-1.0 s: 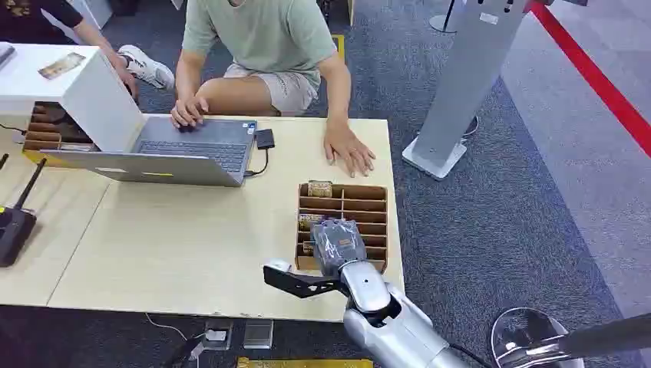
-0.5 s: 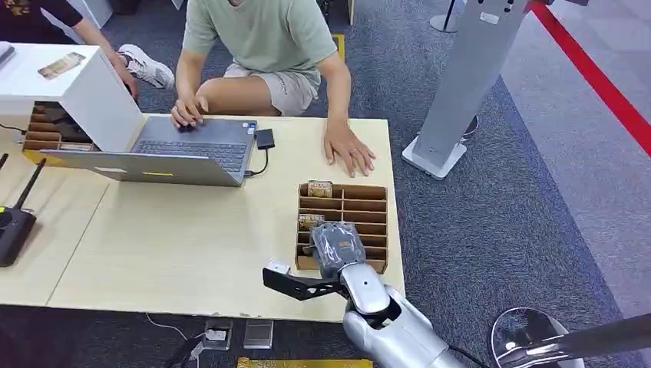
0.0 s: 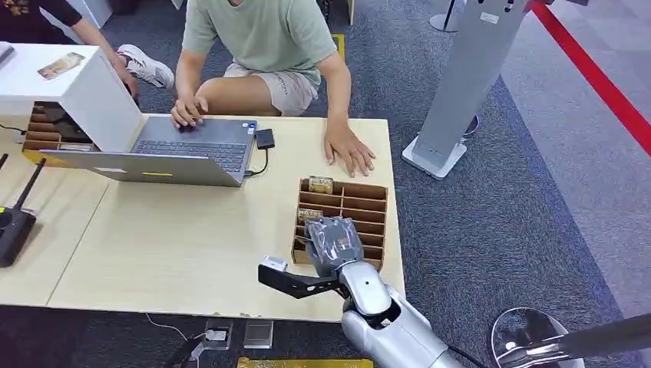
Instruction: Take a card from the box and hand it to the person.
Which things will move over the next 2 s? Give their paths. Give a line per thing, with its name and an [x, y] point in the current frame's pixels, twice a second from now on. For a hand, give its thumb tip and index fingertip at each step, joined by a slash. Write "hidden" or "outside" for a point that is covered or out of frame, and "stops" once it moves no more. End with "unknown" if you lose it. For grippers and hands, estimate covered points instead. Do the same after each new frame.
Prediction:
small printed card: [309, 243] [306, 231] [313, 204] [332, 155] [338, 118]
robot hand: [310, 246]/[308, 236] [309, 236]/[307, 226] [317, 209]/[316, 198] [335, 161]/[335, 151] [340, 122]/[341, 112]
human hand on the right: [331, 163]/[352, 176] [331, 163]/[352, 176] [329, 157]/[348, 165] [345, 129]/[324, 150] [344, 95]/[322, 130]

